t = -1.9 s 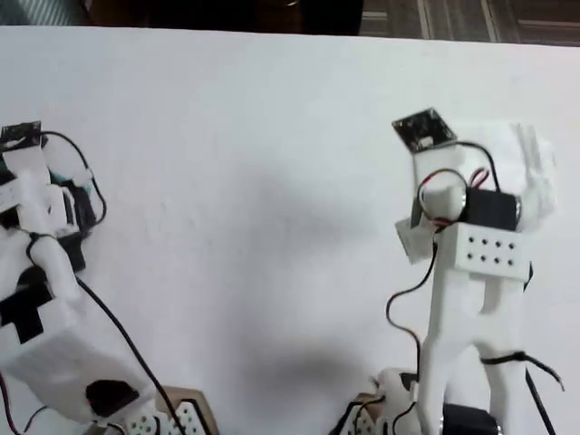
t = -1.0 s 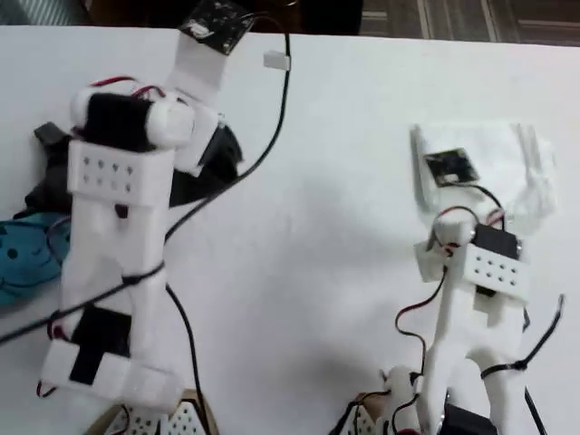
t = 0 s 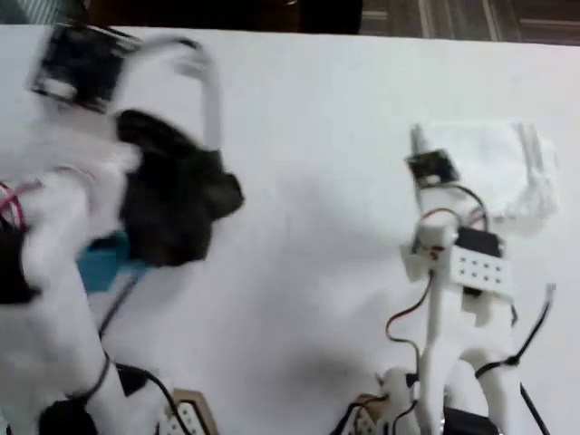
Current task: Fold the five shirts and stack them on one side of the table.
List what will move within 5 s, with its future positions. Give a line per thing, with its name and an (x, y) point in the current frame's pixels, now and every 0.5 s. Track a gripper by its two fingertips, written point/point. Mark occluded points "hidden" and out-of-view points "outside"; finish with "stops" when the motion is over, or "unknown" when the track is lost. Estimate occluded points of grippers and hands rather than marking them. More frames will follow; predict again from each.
black printed T-shirt: (161, 192) (121, 238) (104, 256) (104, 256) (104, 256) (119, 249) (172, 176) (255, 192) (279, 233) stops
teal printed T-shirt: (59, 252) (56, 260) stops
left gripper: (131, 127)/(121, 127) outside outside outside outside (29, 230)/(22, 237) (72, 148)/(62, 150) (150, 168)/(137, 168) (185, 234)/(152, 236) (194, 228)/(163, 216) (246, 230)/(217, 212)
right gripper: (416, 256)/(433, 252) (323, 214)/(340, 206) (250, 188)/(267, 177) (213, 188)/(228, 177) (210, 191)/(218, 183) (243, 174)/(249, 170) (333, 118)/(342, 115) (417, 129)/(426, 128) (425, 216)/(434, 214) (410, 263)/(418, 261) (410, 265)/(418, 263)

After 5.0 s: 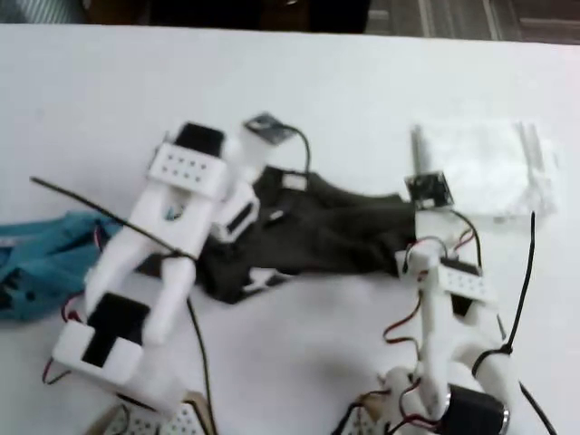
black printed T-shirt: (283, 235) (283, 235) (283, 235) (283, 235) (283, 234) (283, 233) (282, 224) (282, 201) (281, 178) (256, 223) (252, 249)
left gripper: (246, 230)/(217, 212) (241, 245)/(215, 227) (237, 237)/(212, 223) (244, 224)/(217, 218) (239, 219)/(220, 215) (233, 215)/(222, 211) (209, 195)/(201, 192) (155, 151)/(146, 150) (101, 107)/(91, 107) (120, 150)/(110, 148) (152, 199)/(142, 198)
right gripper: (410, 265)/(418, 263) (410, 265)/(418, 263) (410, 265)/(418, 263) (410, 265)/(418, 263) (409, 258)/(417, 257) (408, 252)/(416, 250) (427, 216)/(436, 214) (473, 136)/(486, 134) (520, 56)/(536, 54) (418, 160)/(430, 156) (359, 234)/(370, 228)

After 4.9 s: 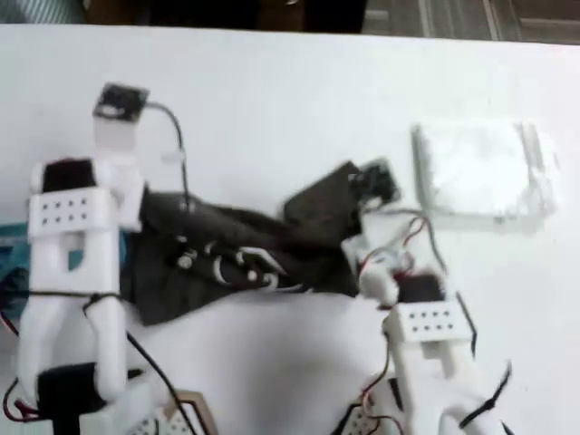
left gripper: (150, 195)/(140, 194) (159, 217)/(150, 216) stops
right gripper: (355, 230)/(364, 226) (373, 248)/(393, 239) (366, 246)/(388, 237) (370, 238)/(393, 226) (380, 246)/(402, 232) (374, 255)/(396, 242) (360, 256)/(383, 245) (350, 263)/(372, 253) (348, 268)/(369, 258) (342, 264)/(361, 254) (345, 260)/(359, 252)

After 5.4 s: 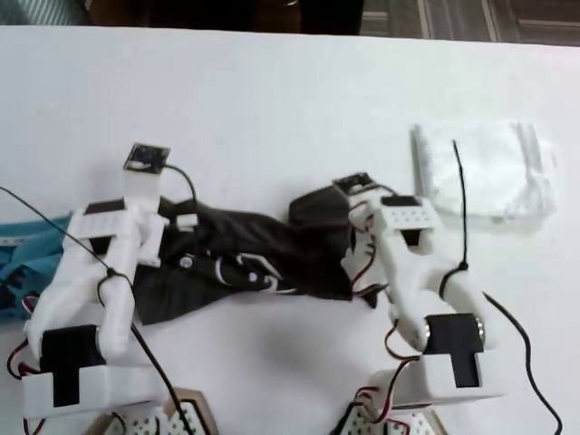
black printed T-shirt: (259, 253) (261, 252) (263, 250) (265, 242) (267, 234) (272, 211) (268, 208) (264, 207) (254, 212) (244, 219) (248, 239)
left gripper: (160, 221)/(151, 219) (160, 221)/(151, 219) (159, 217)/(150, 215) (152, 194)/(143, 193) (146, 172)/(137, 170) (128, 139)/(118, 137) (99, 141)/(88, 140) (71, 147)/(58, 147) (55, 134)/(42, 134) (41, 120)/(27, 120) (33, 126)/(18, 126)
right gripper: (354, 258)/(363, 253) (362, 253)/(370, 249) (371, 241)/(378, 238) (381, 203)/(389, 199) (390, 164)/(400, 160) (416, 95)/(429, 91) (440, 94)/(454, 91) (463, 99)/(479, 97) (473, 137)/(491, 136) (482, 184)/(502, 184) (481, 191)/(502, 190)

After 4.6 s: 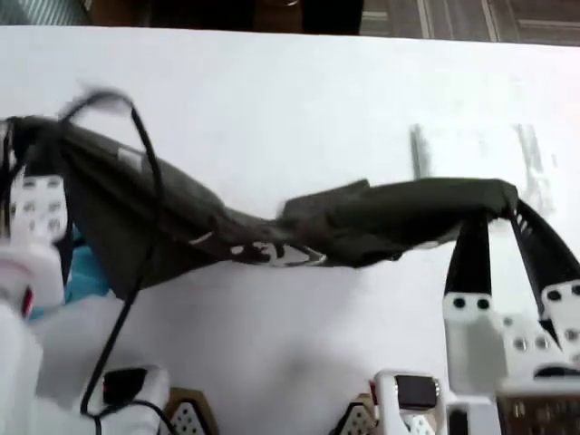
black printed T-shirt: (243, 217) (250, 245) (260, 243) (271, 200) (271, 186) (271, 211) (271, 225) (271, 236) (270, 242) stops
left gripper: (34, 125)/(20, 125) (32, 126)/(18, 126) (79, 107)/(66, 106) (150, 53)/(139, 51) (156, 50)/(146, 48) (165, 106)/(156, 104) (167, 151)/(158, 147) (158, 214)/(150, 209) (146, 256)/(138, 251) (137, 285)/(127, 278) (141, 287)/(123, 275)
right gripper: (488, 194)/(508, 194) (480, 190)/(500, 189) (455, 148)/(473, 146) (436, 59)/(449, 56) (436, 48)/(447, 45) (415, 113)/(426, 111) (402, 164)/(411, 159) (402, 219)/(411, 214) (401, 266)/(411, 261) (401, 303)/(411, 297) (401, 303)/(419, 295)

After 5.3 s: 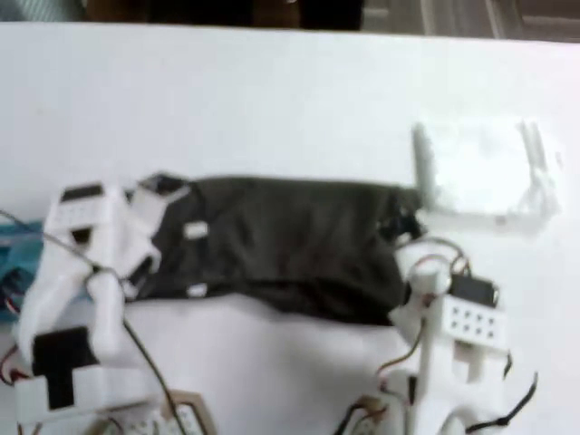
teal printed T-shirt: (54, 263) (54, 263) (54, 263) (48, 257) (32, 245) (37, 248) (40, 250) (22, 247) (4, 242) stops
left gripper: (143, 288)/(121, 274) (124, 281)/(102, 269) (104, 274)/(83, 264) (92, 270)/(72, 261) outside (34, 223)/(7, 234) (74, 242)/(46, 243) outside outside outside (141, 188)/(118, 179)
right gripper: (401, 303)/(423, 294) (406, 285)/(433, 275) (412, 266)/(442, 257) (416, 256)/(448, 246) (415, 255)/(447, 245) (402, 254)/(433, 242) (395, 252)/(425, 237) (393, 252)/(423, 237) (391, 249)/(421, 234) (379, 235)/(410, 220) (370, 223)/(401, 209)

